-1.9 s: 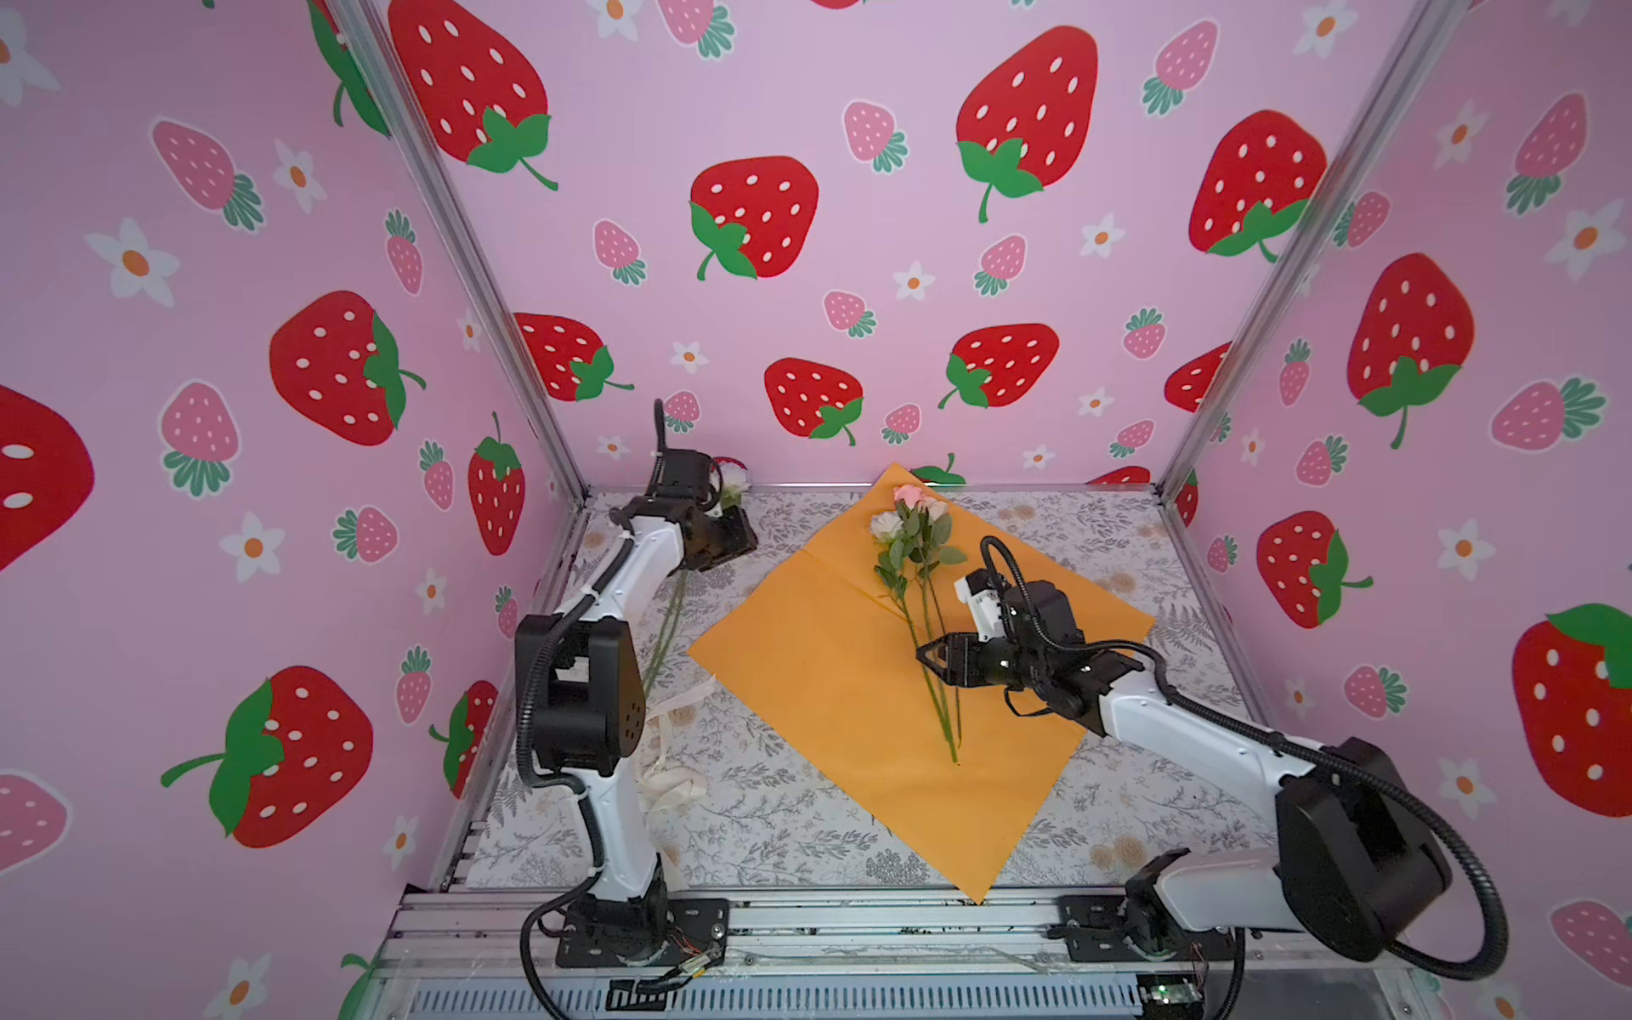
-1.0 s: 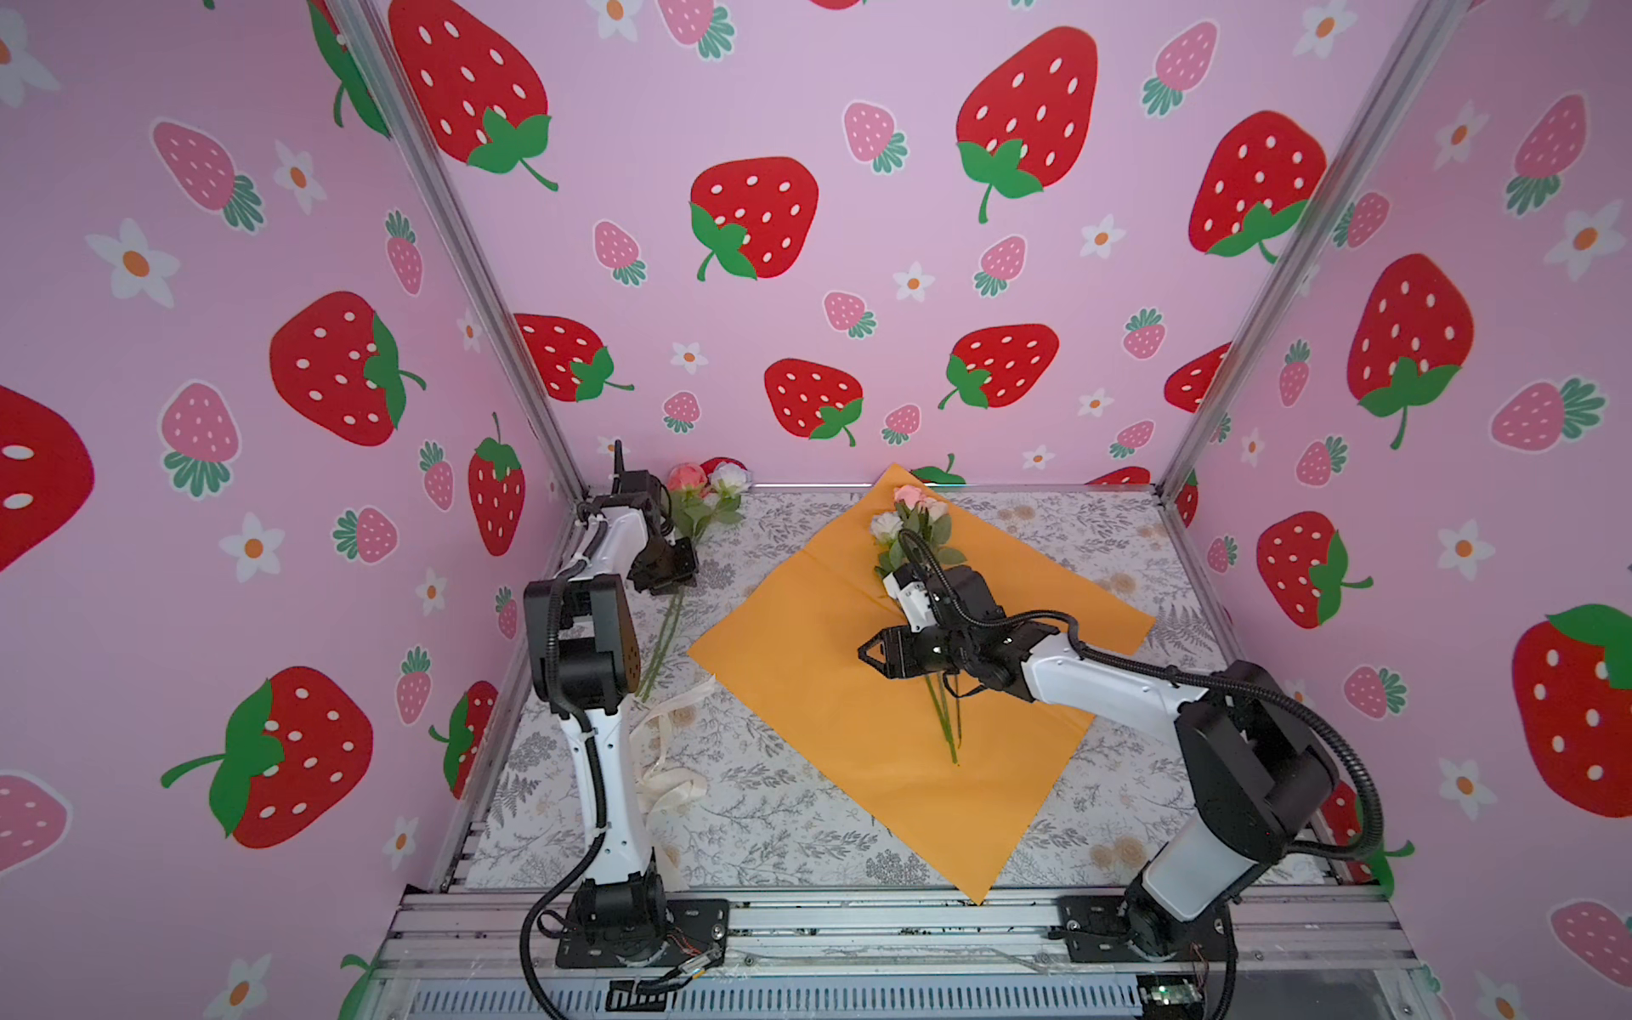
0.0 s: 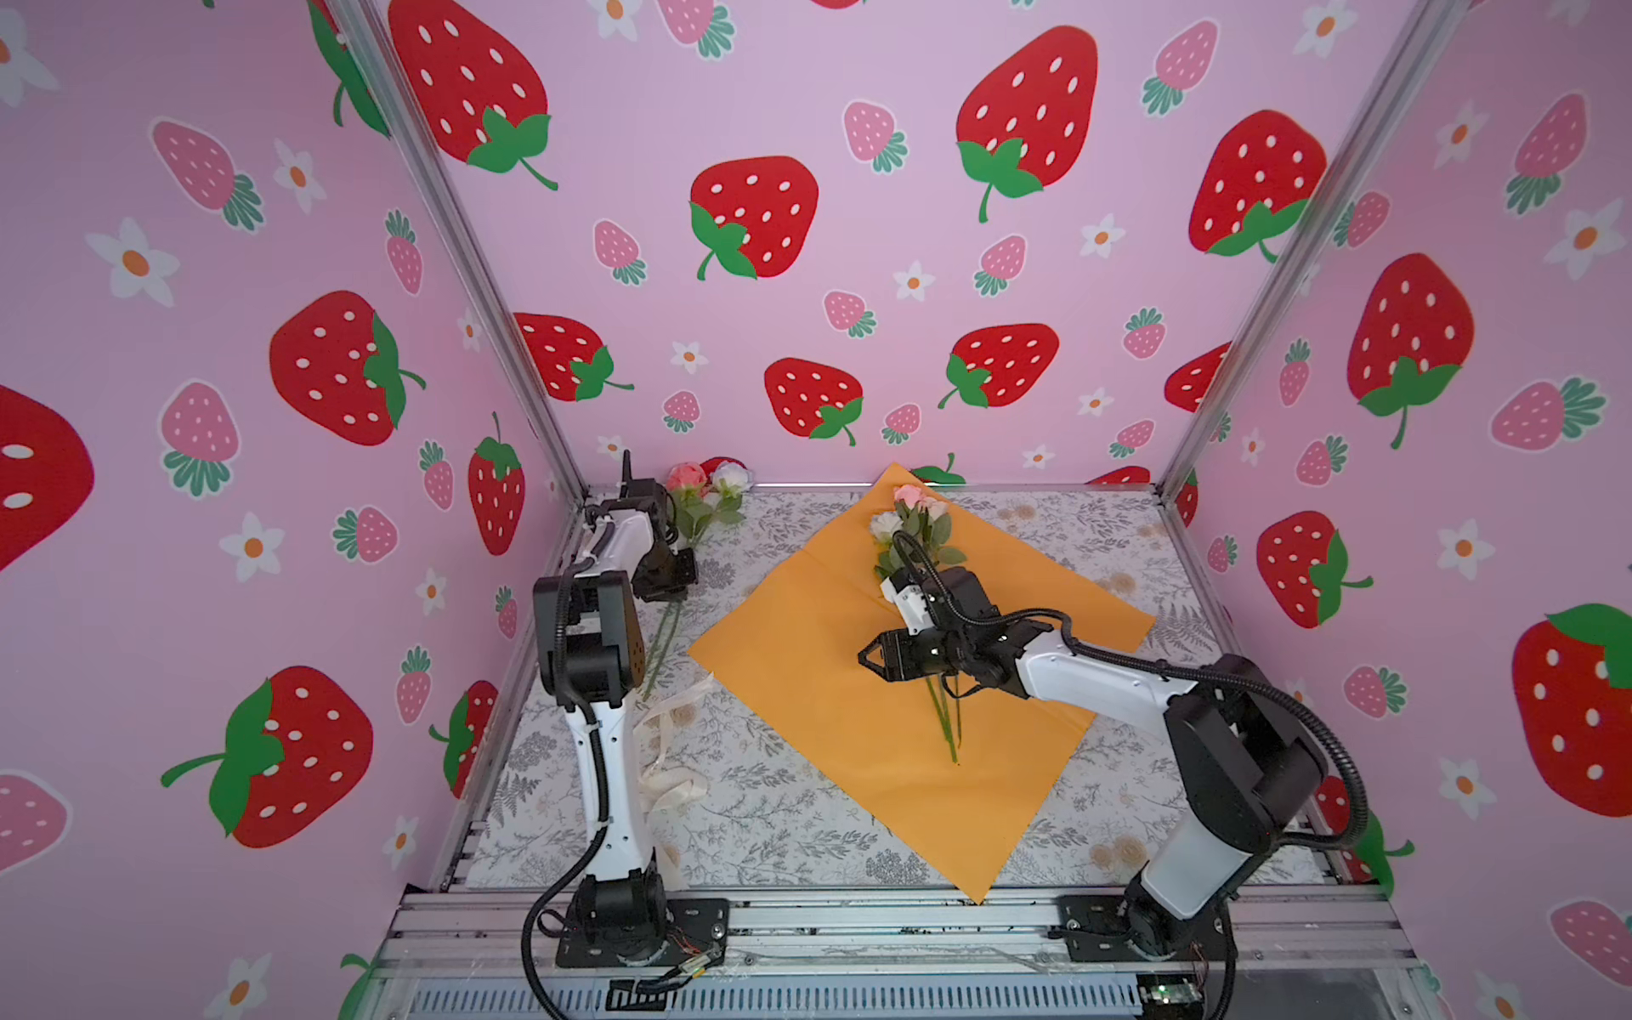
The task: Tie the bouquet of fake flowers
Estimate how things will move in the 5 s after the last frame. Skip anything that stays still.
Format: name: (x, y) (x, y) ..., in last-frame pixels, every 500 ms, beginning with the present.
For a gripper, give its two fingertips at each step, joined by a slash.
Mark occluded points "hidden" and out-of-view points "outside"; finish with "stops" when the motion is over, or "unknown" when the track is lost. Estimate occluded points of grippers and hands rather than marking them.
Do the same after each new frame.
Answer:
pink fake rose: (678, 569) (691, 564) (710, 544) (847, 565) (886, 583) (910, 595) stops
left gripper: (673, 597)/(689, 589) (699, 589)/(714, 584) (728, 593)/(737, 584) (857, 615)/(862, 605) (900, 628)/(907, 617) (924, 639)/(934, 627) (902, 633)/(915, 616) (801, 585)/(811, 566) (690, 569)/(708, 558) stops
right gripper: (857, 655)/(880, 673) (870, 655)/(893, 678) (923, 655)/(941, 683) (989, 654)/(1002, 682) (985, 666)/(1001, 694) (981, 674)/(999, 702) (974, 673)/(994, 701) (939, 662)/(962, 689) (876, 652)/(899, 675) (848, 646)/(871, 669) (858, 648)/(880, 672)

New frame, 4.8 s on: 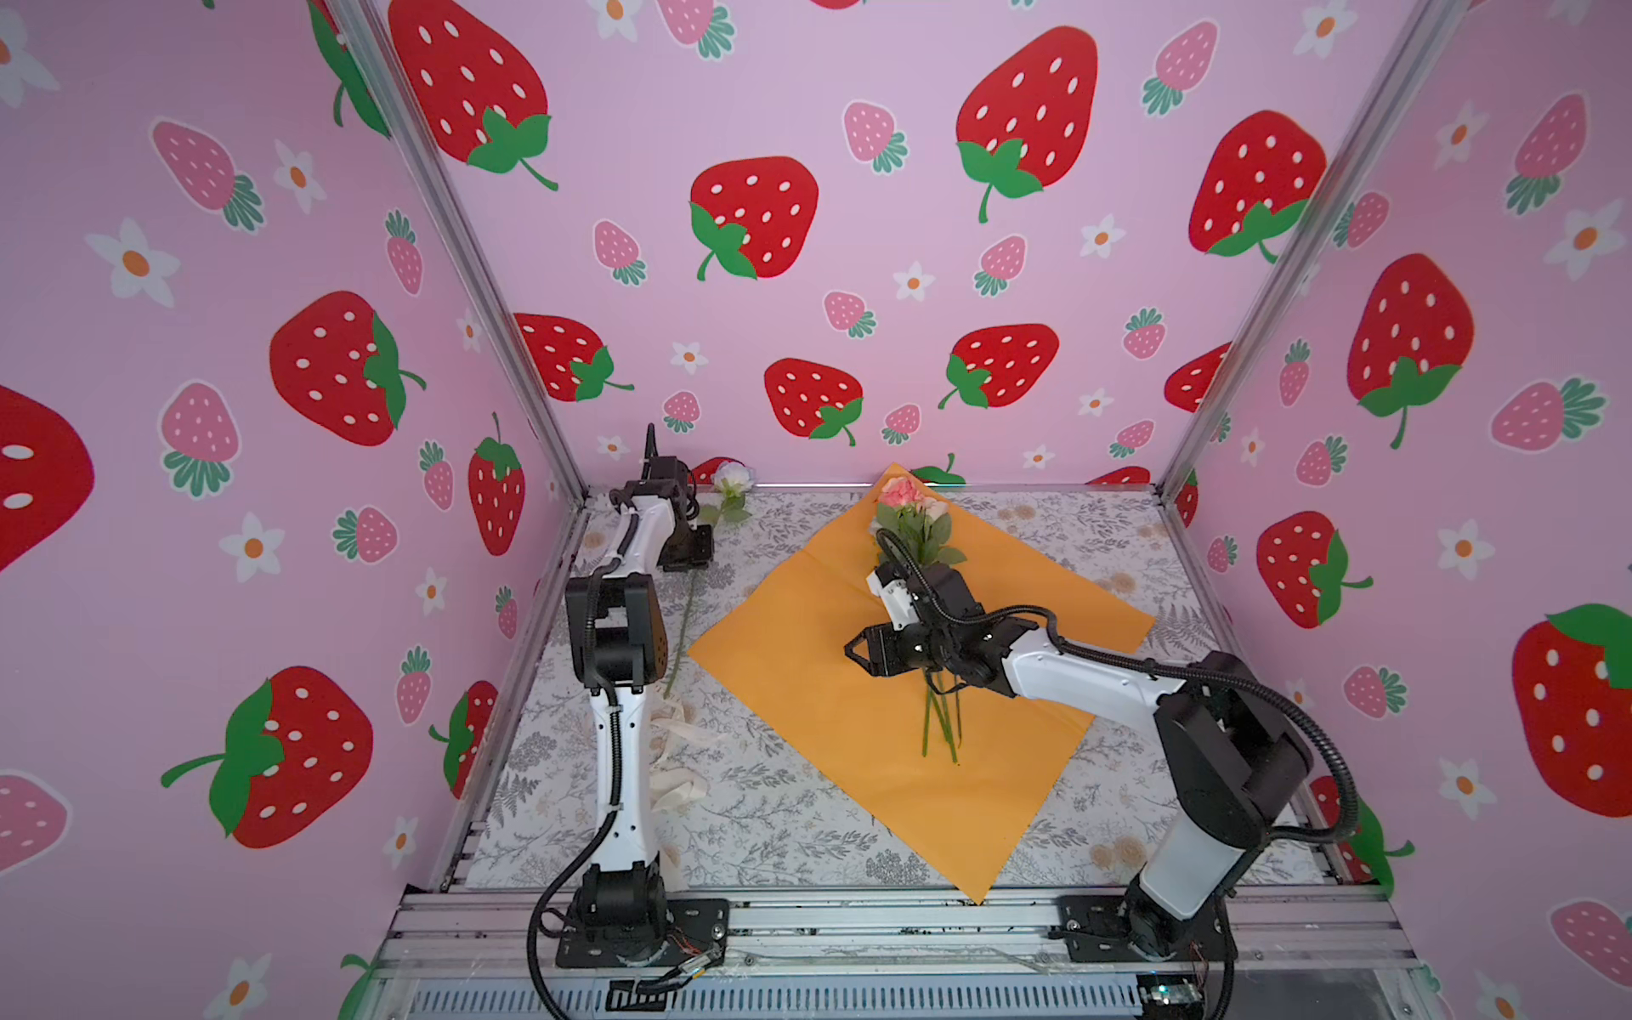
white fake rose: (704, 566) (712, 568) (785, 584) (882, 604) (885, 622) stops
left gripper: (694, 566)/(709, 561) (704, 560)/(717, 555) (778, 580)/(788, 573) (875, 609)/(882, 599) (880, 632)/(890, 625) (882, 637)/(898, 627) (876, 670)/(890, 654) (870, 702)/(883, 682) (867, 716)/(880, 698) stops
right gripper: (844, 648)/(867, 671) (874, 648)/(895, 673) (925, 655)/(945, 683) (984, 666)/(1002, 696) (982, 676)/(1000, 706) (979, 676)/(1000, 706) (992, 734)/(1013, 759) (1004, 792)/(1027, 813) (993, 819)/(1016, 835) (961, 759)/(977, 772) (945, 707)/(963, 722)

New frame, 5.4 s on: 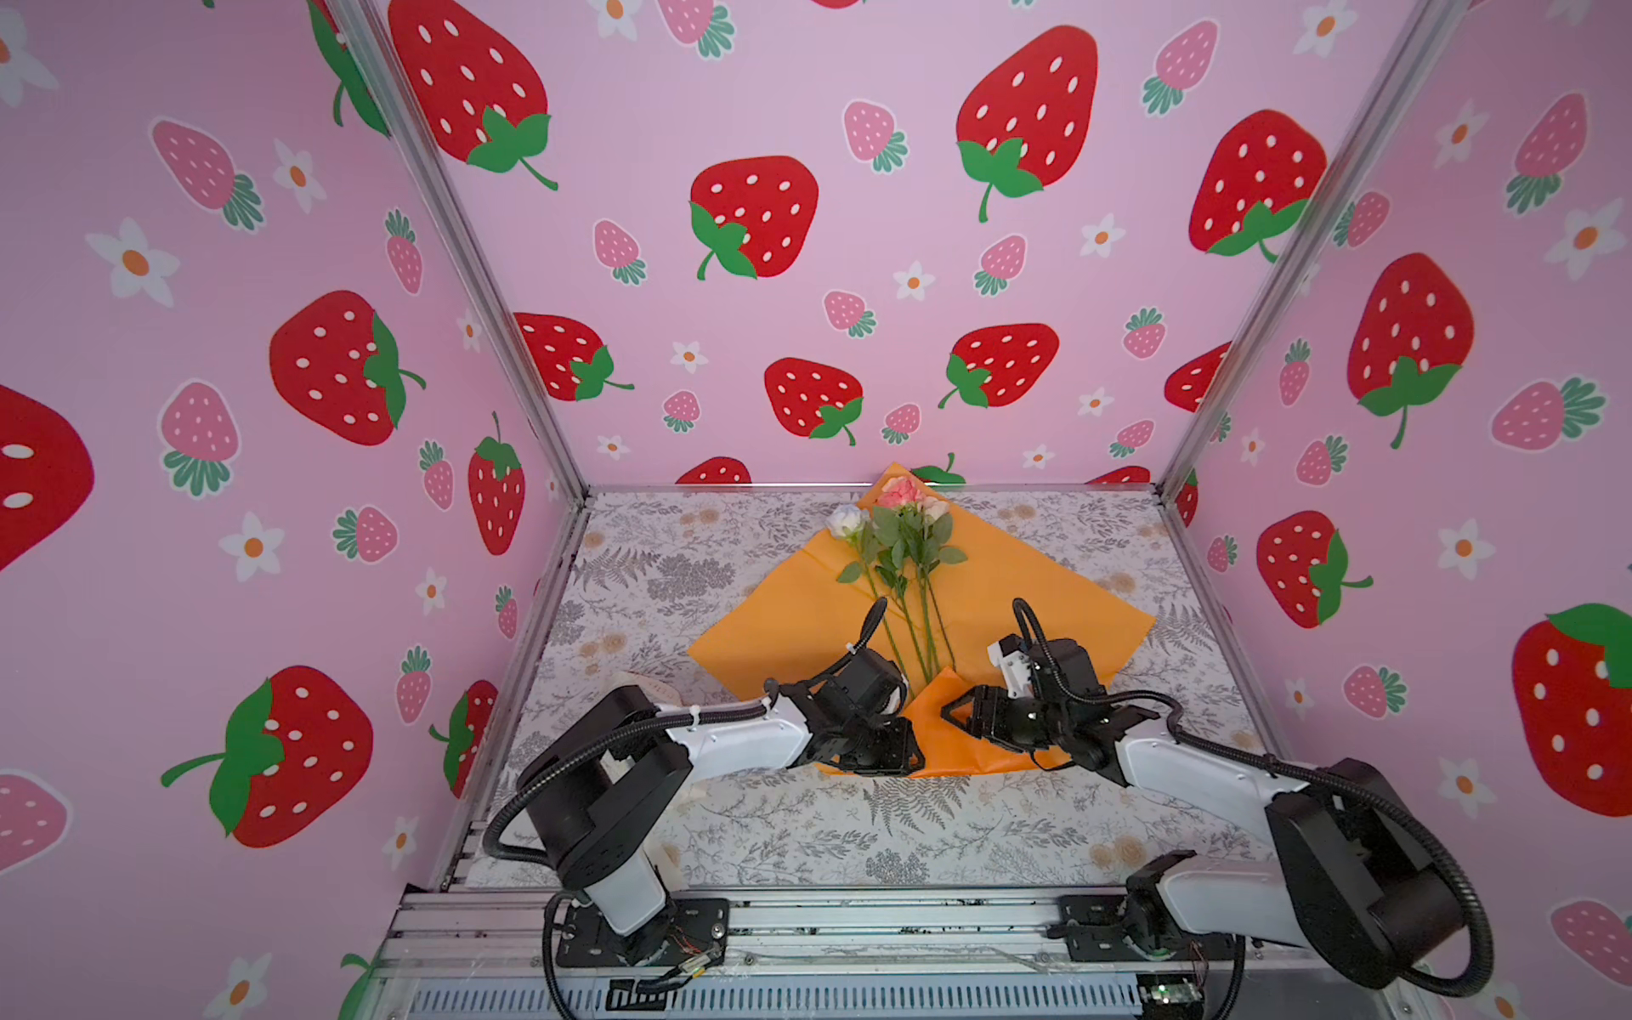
left gripper: (910, 770)/(923, 757) (905, 770)/(918, 757) (906, 768)/(919, 755) (904, 763)/(916, 750) (883, 777)/(894, 766) (869, 786)/(879, 776) (862, 788)/(872, 778) (862, 788)/(872, 778) (862, 788)/(872, 778) (831, 755)/(842, 734) (758, 734)/(775, 717)
right gripper: (941, 709)/(959, 724) (966, 712)/(987, 734) (996, 759)/(1011, 774) (1004, 765)/(1016, 777) (1012, 763)/(1023, 776) (1023, 762)/(1033, 775) (997, 747)/(1010, 763) (940, 734)/(956, 753) (913, 757)/(923, 773) stops

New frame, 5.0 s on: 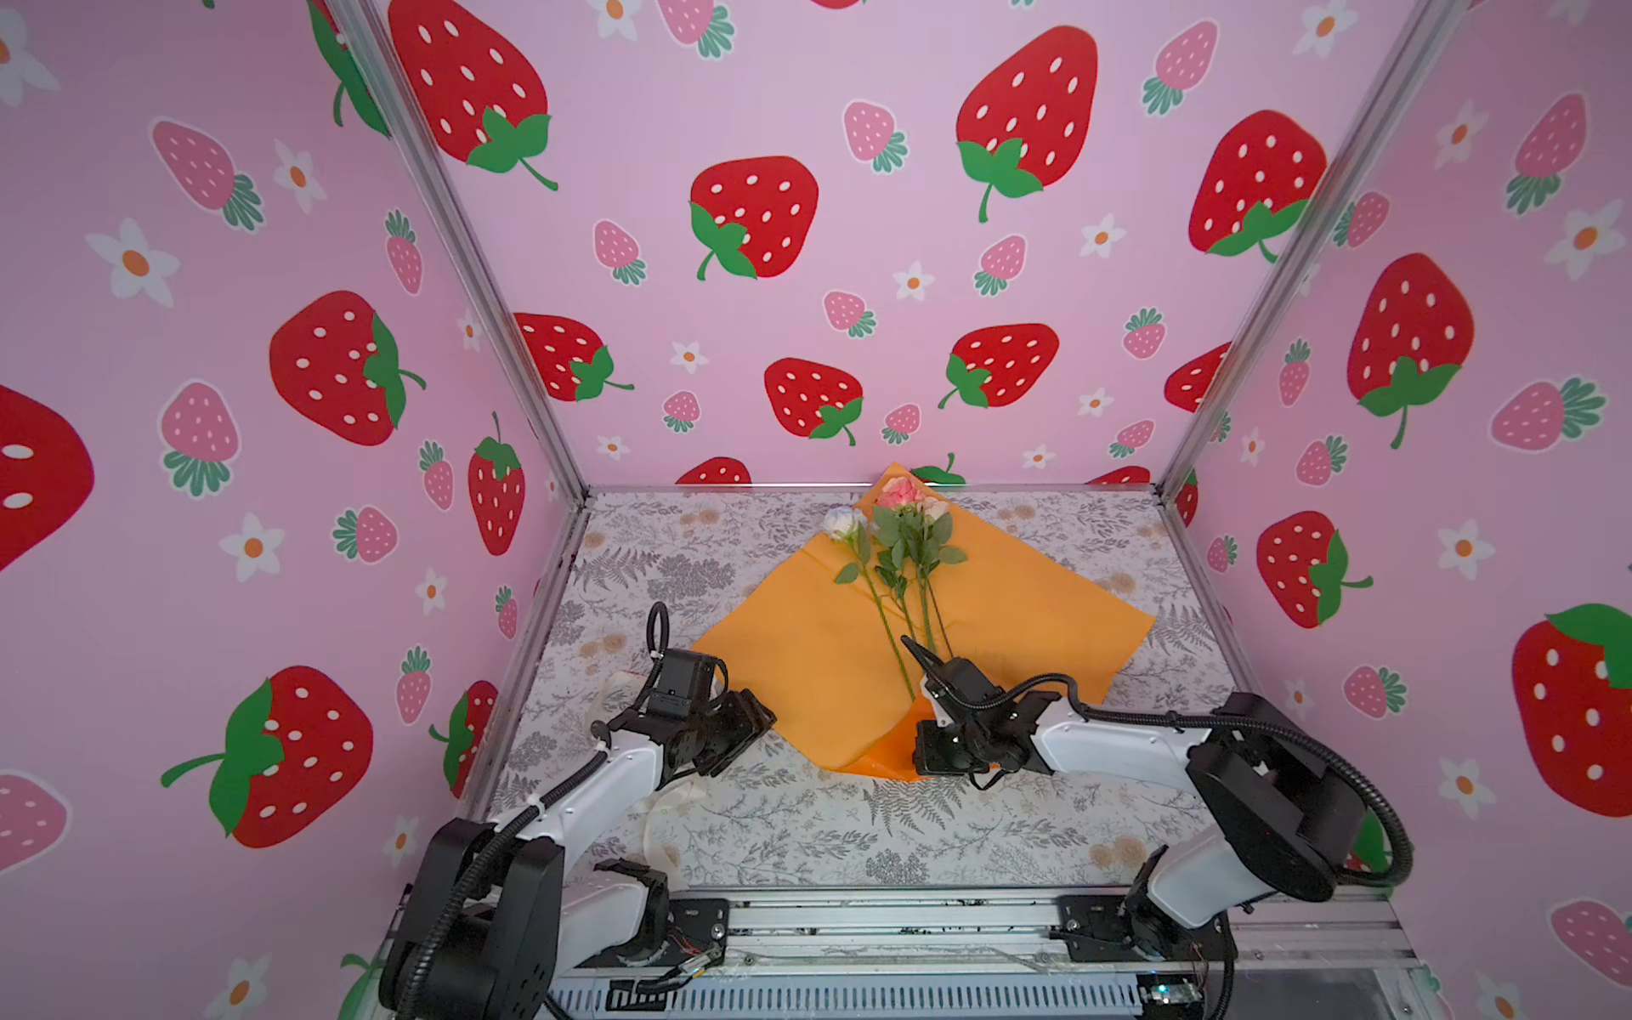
orange wrapping paper: (921, 640) (928, 639) (934, 638) (945, 635) (937, 635) (962, 633) (977, 632) stops
left gripper: (757, 734)/(775, 717) (767, 708)/(788, 686) (776, 681)/(801, 656) (803, 669)/(826, 643) (803, 679)/(818, 658) (850, 656)/(863, 636) (882, 645)/(895, 627) (913, 648)/(926, 632) stops
right gripper: (913, 757)/(923, 773) (913, 757)/(923, 773) (913, 757)/(923, 773) (913, 757)/(923, 773) (913, 757)/(923, 773) (915, 757)/(925, 773) (928, 729)/(949, 755) (938, 719)/(961, 747) (913, 694)/(933, 722) stops

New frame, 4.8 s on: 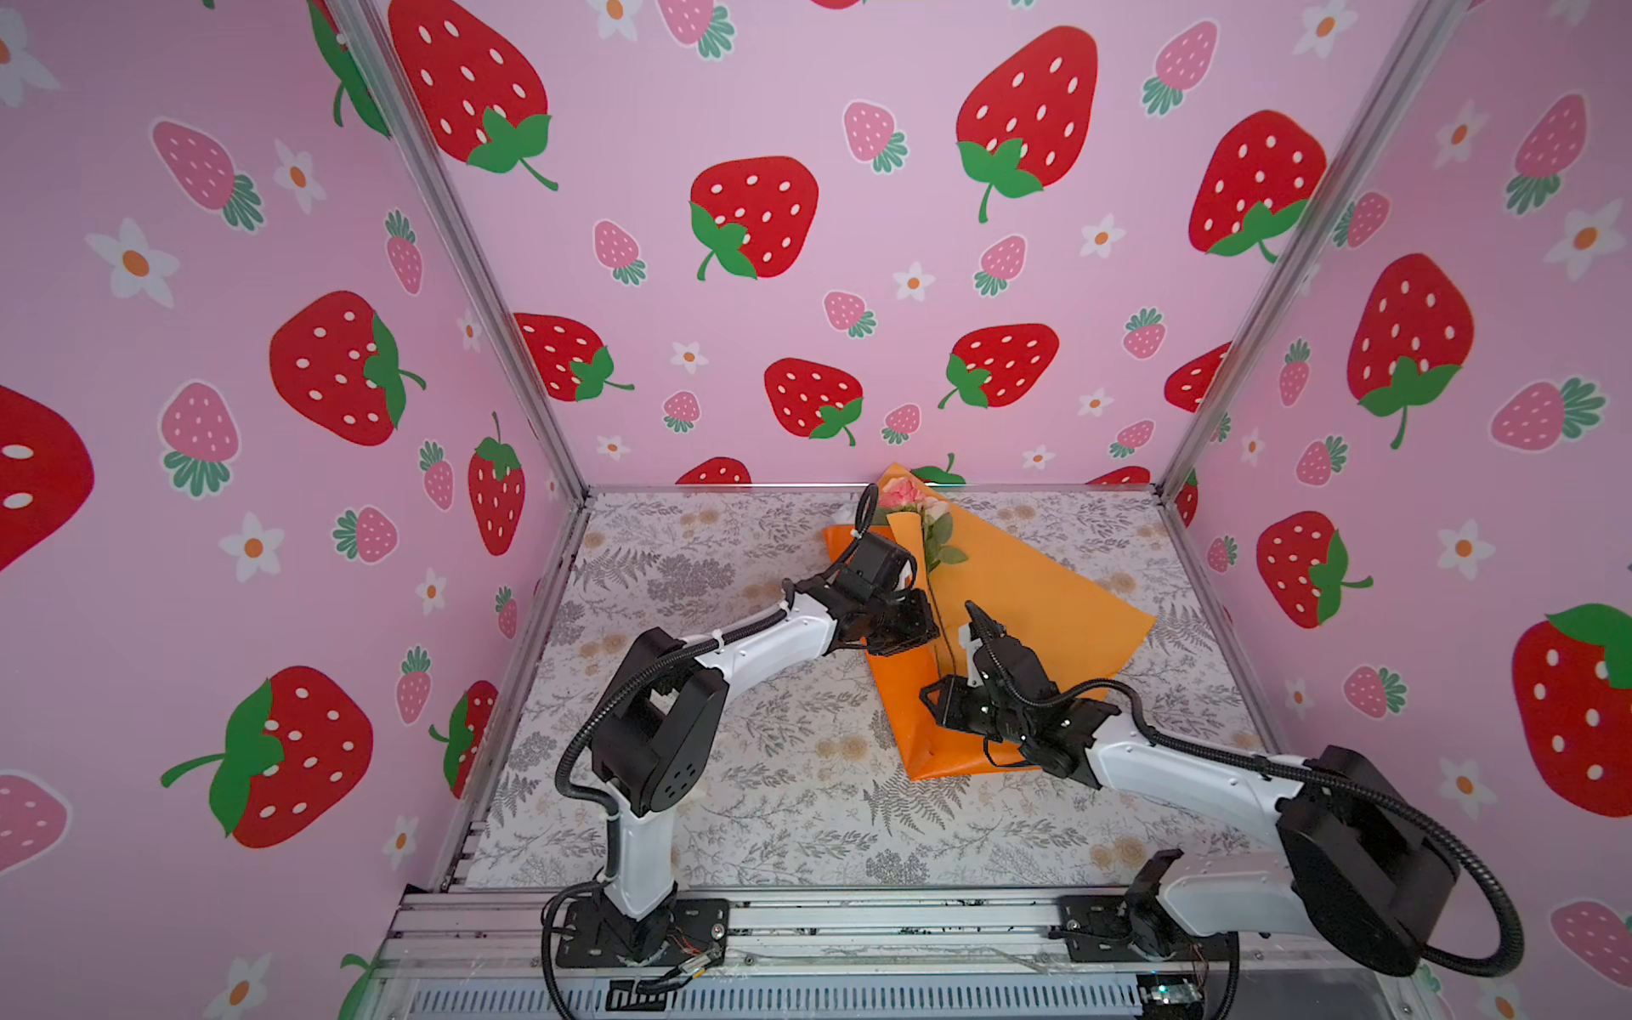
left gripper: (926, 643)/(938, 630) (911, 649)/(926, 635) (897, 656)/(915, 640) (882, 663)/(903, 645) (889, 670)/(910, 654) (894, 673)/(915, 658) (877, 649)/(896, 634) (854, 618)/(871, 603) (833, 588)/(849, 571) (816, 569)/(834, 551) (809, 568)/(827, 551)
right gripper: (921, 694)/(936, 722) (932, 701)/(948, 728) (944, 709)/(960, 734) (956, 717)/(972, 739) (935, 710)/(956, 734) (920, 740)/(939, 758) (920, 755)/(937, 771) stops

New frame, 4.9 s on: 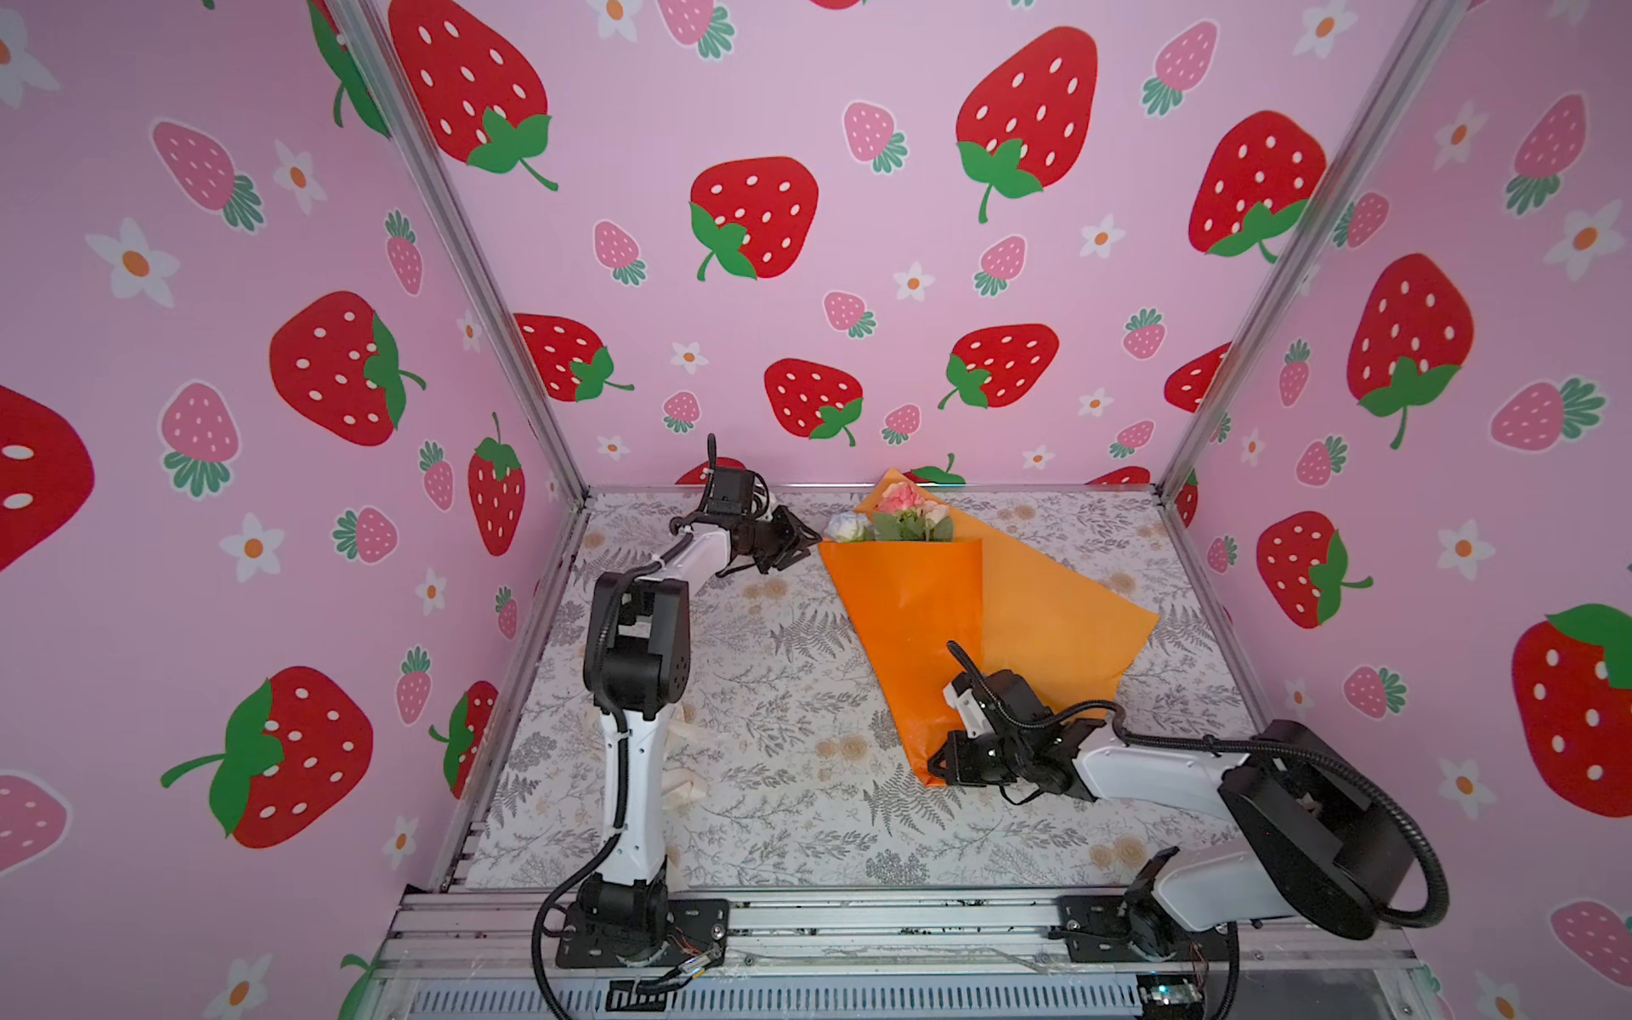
left gripper: (803, 556)/(821, 538) (834, 617)/(851, 602) (865, 678)/(881, 666) (896, 730)/(911, 720) (926, 749)/(941, 739) (956, 767)/(971, 759) (976, 778)/(991, 770) stops
right gripper: (926, 762)/(941, 778) (924, 767)/(940, 782) (922, 772)/(939, 787) (933, 771)/(951, 787) (994, 749)/(1015, 769) (1055, 727)/(1079, 750) (1091, 706)/(1116, 731) (1089, 684)/(1114, 709) (1085, 655)/(1110, 686) (1073, 650)/(1099, 681) (1051, 627)/(1076, 660)

